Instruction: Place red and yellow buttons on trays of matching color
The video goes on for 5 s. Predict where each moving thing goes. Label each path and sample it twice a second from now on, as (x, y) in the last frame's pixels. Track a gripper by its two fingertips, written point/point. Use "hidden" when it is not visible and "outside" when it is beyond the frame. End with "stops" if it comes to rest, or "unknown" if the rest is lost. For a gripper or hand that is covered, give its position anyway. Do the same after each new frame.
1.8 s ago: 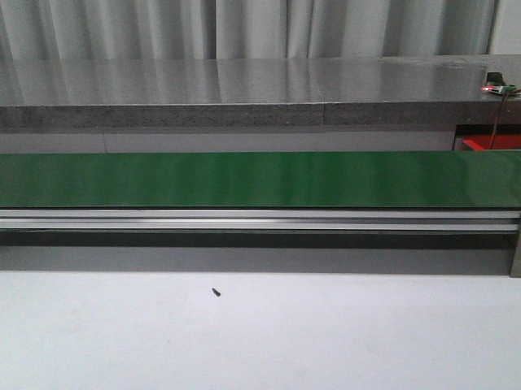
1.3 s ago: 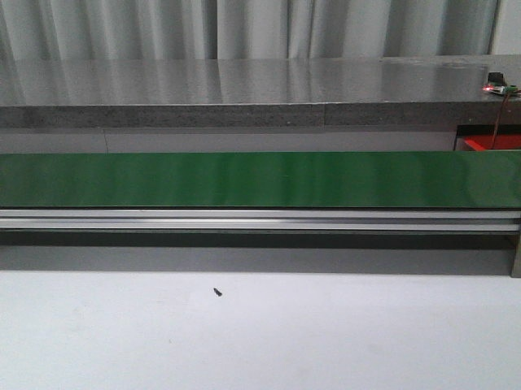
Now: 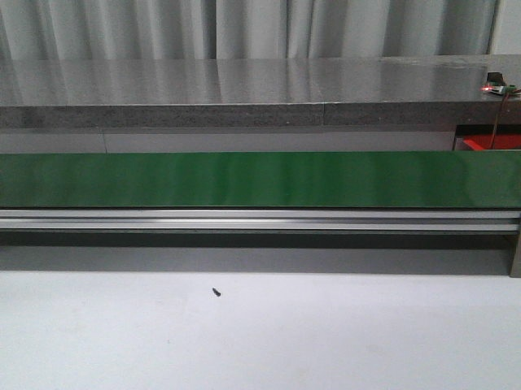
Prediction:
red mushroom button with blue base: hidden hidden hidden hidden hidden (2, 161) (14, 158) (35, 155) (62, 155) (87, 155) (110, 155)

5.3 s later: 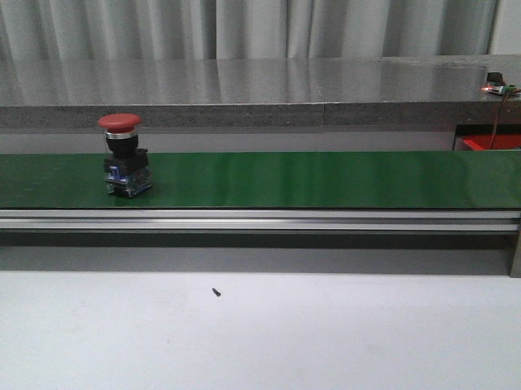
red mushroom button with blue base: (125, 155) (151, 155) (177, 155) (201, 155) (224, 155) (247, 155) (270, 155) (296, 155) (323, 155) (348, 155) (373, 154)
red mushroom button with yellow tab: hidden hidden hidden (1, 169) (5, 161) (14, 150) (31, 150) (55, 150) (79, 150) (102, 149) (125, 149)
robot's right gripper: outside outside outside outside outside outside outside outside outside outside (472, 56)/outside

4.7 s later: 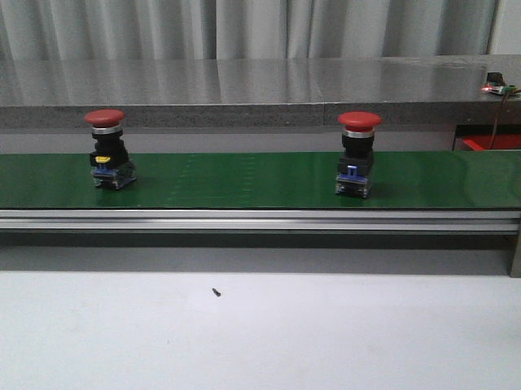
red mushroom button with blue base: (357, 154) (382, 154) (407, 154) (429, 154) (495, 72) hidden hidden hidden hidden hidden hidden
red mushroom button with yellow tab: (110, 149) (132, 149) (155, 149) (175, 149) (198, 149) (222, 149) (246, 149) (270, 149) (294, 149) (318, 149) (340, 149)
robot's right gripper: outside (441, 77)/(506, 78) (396, 108)/(456, 108) (407, 146)/(439, 145) (468, 64)/(503, 64) outside outside outside outside outside outside

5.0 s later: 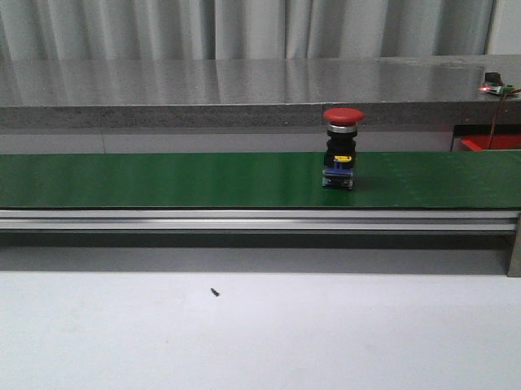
red mushroom button with yellow tab: (341, 149) (366, 149) (396, 148) (423, 148) (450, 147) (470, 146) hidden hidden hidden hidden hidden
robot's right gripper: outside outside outside (450, 22)/(504, 35) (439, 102)/(494, 108) (457, 143)/(488, 144) (502, 81)/outside outside outside outside outside

